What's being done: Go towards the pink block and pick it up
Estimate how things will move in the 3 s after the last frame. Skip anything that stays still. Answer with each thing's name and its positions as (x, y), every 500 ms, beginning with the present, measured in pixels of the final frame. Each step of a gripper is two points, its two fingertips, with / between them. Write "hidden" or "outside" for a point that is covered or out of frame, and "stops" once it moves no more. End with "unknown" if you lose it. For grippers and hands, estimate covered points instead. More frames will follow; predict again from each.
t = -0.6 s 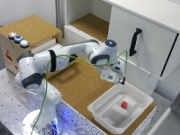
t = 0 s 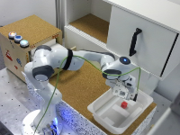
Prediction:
gripper: (126, 94)/(114, 90) (130, 102)/(119, 97) (130, 105)/(120, 99) (130, 106)/(120, 100) (130, 106)/(121, 100) stops

